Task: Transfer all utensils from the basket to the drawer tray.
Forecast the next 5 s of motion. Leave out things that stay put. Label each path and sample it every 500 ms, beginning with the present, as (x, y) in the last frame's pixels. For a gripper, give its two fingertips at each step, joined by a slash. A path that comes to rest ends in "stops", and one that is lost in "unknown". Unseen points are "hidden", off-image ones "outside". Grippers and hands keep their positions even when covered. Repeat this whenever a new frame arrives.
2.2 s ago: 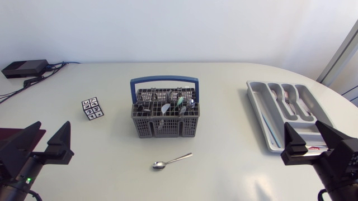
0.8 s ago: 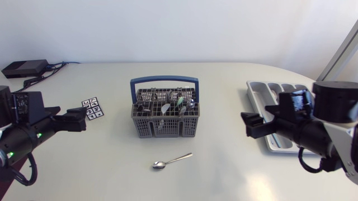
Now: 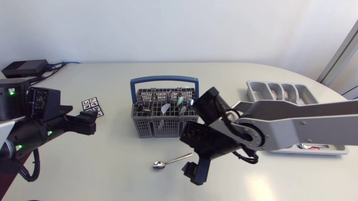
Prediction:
robot's left gripper: (73, 107)/(100, 112) (77, 108)/(103, 114) (81, 108)/(107, 114) (86, 108)/(111, 114) (87, 108)/(112, 115) (90, 107)/(115, 115) (113, 115)/(136, 127) (113, 111)/(137, 123) (111, 114)/(134, 125) (108, 114)/(132, 125) (108, 114)/(132, 125)
robot's right gripper: (183, 173)/(192, 148) (178, 179)/(176, 154) (190, 180)/(182, 160) (182, 173)/(175, 156) (181, 172)/(176, 161) (176, 166)/(170, 153) (175, 166)/(170, 154) (178, 164)/(172, 153) (176, 165)/(171, 153) (176, 166)/(171, 155) (176, 165)/(174, 160)

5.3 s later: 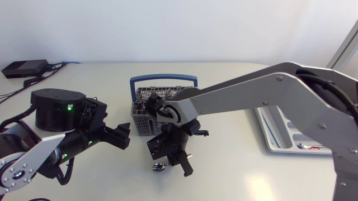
metal teaspoon: (171, 162) (175, 168) (176, 170) (176, 170) (176, 170) (182, 174) (210, 151) (279, 140) (315, 138) (317, 140) (316, 145)
robot's right gripper: (174, 167)/(173, 165) (180, 172)/(179, 170) (181, 168)/(180, 164) (182, 177)/(178, 165) (178, 173)/(177, 171) (183, 176)/(183, 176) (209, 155)/(209, 155) (275, 142)/(275, 142) (312, 141)/(312, 141) (314, 141)/(313, 140) (313, 140)/(308, 122)

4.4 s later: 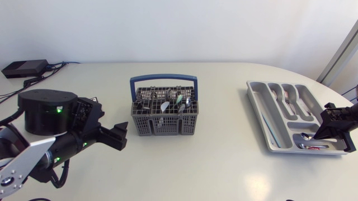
white plastic spoon: (163, 113) (163, 113) (163, 113) (163, 113) (163, 113) (163, 113) (162, 113) (161, 111) (160, 106) (162, 100) (172, 96)
robot's left gripper: (105, 112)/(130, 124) (104, 113)/(129, 126) (120, 96)/(144, 111) (138, 95)/(158, 112) (151, 92)/(169, 108) (159, 99)/(168, 108) (164, 101)/(167, 104) (162, 101)/(162, 101) (159, 87)/(160, 88) (160, 81)/(161, 81) (167, 77)/(168, 77)
robot's right gripper: (314, 140)/(314, 140) (316, 142)/(311, 126) (280, 140)/(278, 120) (247, 150)/(247, 129) (222, 155)/(224, 132) (217, 161)/(218, 138) (217, 164)/(219, 141) (216, 166)/(217, 142) (214, 162)/(216, 138) (200, 135)/(208, 110) (179, 108)/(192, 88)

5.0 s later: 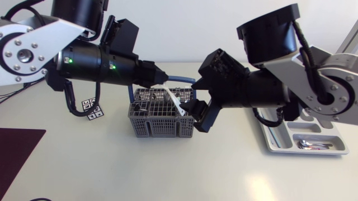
white plastic spoon: (172, 96) (176, 95) (175, 96) (176, 100) (196, 112) (255, 118) (286, 131) (318, 144) (317, 145) hidden hidden
robot's left gripper: (167, 77)/(168, 77) (172, 77)/(172, 78) (172, 77)/(172, 77) (167, 71)/(177, 72) (137, 34)/(153, 32) (132, 60)/(146, 68) (137, 73)/(149, 87) (144, 87)/(152, 106) (145, 96)/(149, 117) (143, 89)/(148, 109) (141, 98)/(145, 117)
robot's right gripper: (179, 108)/(192, 88) (166, 96)/(176, 84) (167, 96)/(170, 93) (166, 99)/(167, 98) (192, 115)/(192, 114) (254, 121)/(254, 120) (296, 136)/(296, 135) (310, 147)/(309, 145) (313, 141)/(312, 125) (270, 148)/(273, 126) (256, 156)/(260, 134)

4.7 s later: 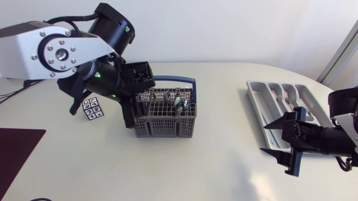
metal teaspoon: hidden hidden hidden hidden hidden hidden (142, 106) (142, 107) (140, 108) (137, 104) (149, 92)
robot's left gripper: (143, 91)/(148, 111) (141, 98)/(144, 115) (144, 103)/(145, 112) (144, 107)/(144, 109) (141, 99)/(141, 100) (138, 93)/(138, 93) (133, 91)/(133, 91) (132, 93)/(132, 93) (130, 94)/(130, 94) (127, 87)/(127, 87) (138, 73)/(138, 73)
robot's right gripper: (260, 150)/(264, 128) (255, 158)/(259, 136) (254, 158)/(258, 136) (254, 158)/(258, 136) (251, 161)/(255, 138) (248, 164)/(251, 140) (247, 165)/(251, 141) (246, 167)/(249, 143) (244, 170)/(246, 146) (241, 171)/(245, 146) (237, 166)/(243, 141)

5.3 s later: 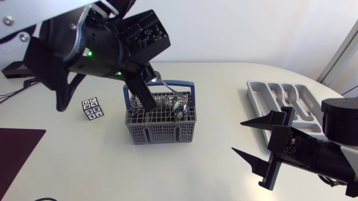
metal teaspoon: (167, 87) (196, 102) (209, 108) (209, 109) (223, 121) (237, 133) (279, 132) (308, 136) (314, 144) stops
robot's left gripper: (151, 71)/(151, 71) (188, 94)/(188, 94) (193, 94)/(193, 94) (192, 96)/(192, 96) (189, 82)/(199, 93) (146, 43)/(161, 56) (124, 76)/(137, 90) (122, 89)/(133, 104) (119, 93)/(130, 108) (122, 98)/(133, 112) (131, 104)/(141, 115)
robot's right gripper: (231, 150)/(240, 125) (202, 126)/(215, 98) (197, 117)/(204, 103) (201, 108)/(202, 107) (200, 117)/(200, 117) (229, 132)/(229, 132) (272, 132)/(272, 132) (308, 137)/(308, 137) (311, 146)/(311, 135) (296, 144)/(299, 125) (261, 150)/(265, 128)

